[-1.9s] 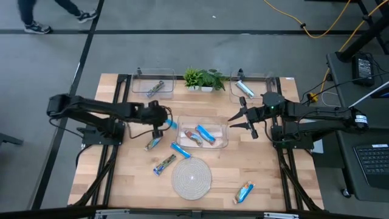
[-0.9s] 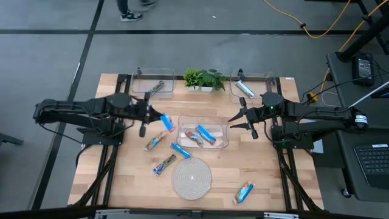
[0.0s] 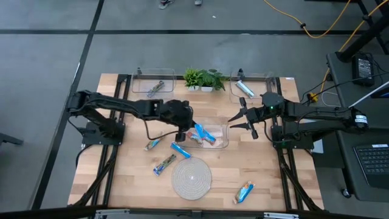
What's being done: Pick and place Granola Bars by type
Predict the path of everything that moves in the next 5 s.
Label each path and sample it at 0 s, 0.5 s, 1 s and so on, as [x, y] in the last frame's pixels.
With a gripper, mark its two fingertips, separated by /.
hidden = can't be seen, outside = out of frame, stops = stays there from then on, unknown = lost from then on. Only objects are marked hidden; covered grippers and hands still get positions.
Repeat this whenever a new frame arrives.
robot's left gripper: [198, 126]/[198, 126] [197, 128]/[197, 128] [195, 123]/[195, 125] [193, 119]/[193, 128] [178, 112]/[179, 121] [157, 121]/[160, 129] [154, 133]/[157, 141] [155, 135]/[158, 144] [157, 134]/[159, 141] [158, 137]/[158, 138] [165, 135]/[165, 135]

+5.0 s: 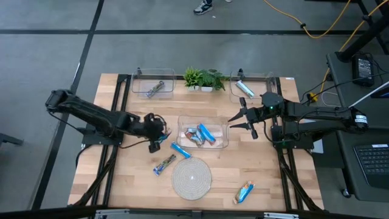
light blue and white granola bar: [161, 137] [162, 135] [164, 132] [167, 132] [163, 123] [165, 122] [167, 120] [178, 119] [190, 118] [197, 118] [197, 119]
robot's left gripper: [165, 135]/[165, 135] [162, 131]/[162, 131] [167, 129]/[167, 129] [171, 132]/[171, 132] [165, 121]/[165, 121] [164, 118]/[164, 118] [169, 118]/[169, 118] [189, 121]/[189, 121] [197, 114]/[197, 114] [198, 116]/[198, 116] [199, 118]/[199, 118]
robot's right gripper: [230, 126]/[228, 121] [230, 126]/[228, 121] [230, 127]/[228, 121] [230, 126]/[228, 121] [230, 126]/[228, 121] [230, 127]/[228, 122] [230, 127]/[228, 122] [229, 126]/[228, 121] [221, 123]/[220, 118] [211, 123]/[208, 109] [203, 120]/[200, 106]

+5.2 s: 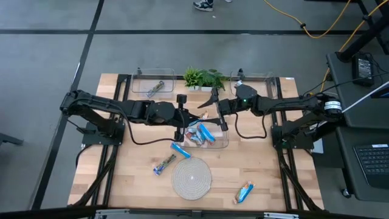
light blue and white granola bar: [198, 119] [197, 118] [196, 119] [221, 95] [238, 83] [241, 84] [239, 86] [238, 87] [236, 90] [235, 93] [235, 93]
robot's left gripper: [199, 117]/[199, 118] [198, 116]/[198, 116] [194, 112]/[194, 117] [185, 109]/[185, 117] [186, 112]/[186, 119] [186, 113]/[186, 120] [186, 113]/[186, 121] [186, 113]/[186, 121] [186, 114]/[186, 121] [184, 114]/[184, 121] [182, 115]/[182, 122]
robot's right gripper: [201, 121]/[198, 108] [199, 117]/[199, 114] [199, 116]/[199, 115] [218, 92]/[218, 91] [242, 81]/[242, 80] [253, 79]/[253, 78] [251, 83]/[252, 82] [252, 82]/[253, 81] [249, 84]/[253, 80] [241, 86]/[246, 81] [244, 127]/[243, 121]

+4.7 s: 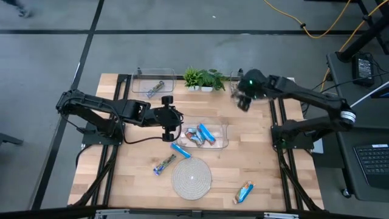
light blue and white granola bar: [244, 192] [244, 192] [244, 192] [244, 192] [244, 192] [244, 193] [244, 194] [243, 184] [244, 160] [244, 137] [248, 109]
robot's right gripper: [238, 96]/[241, 91] [249, 145]/[247, 138] [256, 174]/[252, 168] [253, 179]/[247, 170] [250, 189]/[242, 177] [250, 192]/[242, 181] [249, 193]/[243, 183] [246, 190]/[244, 187] [242, 186]/[241, 184] [245, 144]/[245, 142] [260, 94]/[261, 92]

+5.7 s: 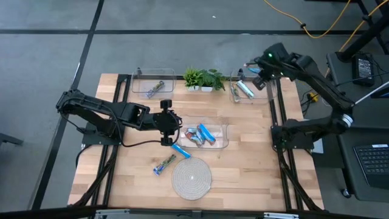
light blue and white granola bar: [253, 69] [253, 73] [252, 78] [256, 83] [260, 89] stops
robot's left gripper: [182, 119]/[182, 125] [182, 119]/[182, 126] [183, 119]/[183, 126] [184, 121]/[183, 127] [184, 121]/[183, 127] [171, 122]/[171, 128] [159, 138]/[159, 144] [162, 155]/[163, 161] [162, 158]/[164, 166] [162, 162]/[164, 172] [163, 162]/[164, 172]
robot's right gripper: [260, 74]/[261, 73] [258, 84]/[259, 84] [256, 84]/[258, 84] [256, 85]/[258, 85] [254, 86]/[258, 83] [243, 90]/[246, 86] [227, 109]/[226, 105] [222, 139]/[221, 135] [223, 143]/[221, 139] stops

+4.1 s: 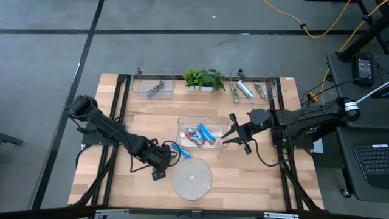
dark blue nut granola bar: [165, 164] hidden hidden hidden [162, 148] [162, 136] hidden hidden hidden hidden hidden
robot's left gripper: [162, 158]/[164, 167] [163, 162]/[164, 173] [163, 162]/[164, 171] [163, 165]/[163, 167] [157, 155]/[157, 156] [162, 142]/[162, 143] [160, 109]/[161, 110] [155, 88]/[156, 89] [157, 77]/[157, 78] [157, 76]/[158, 76] [161, 81]/[162, 82]

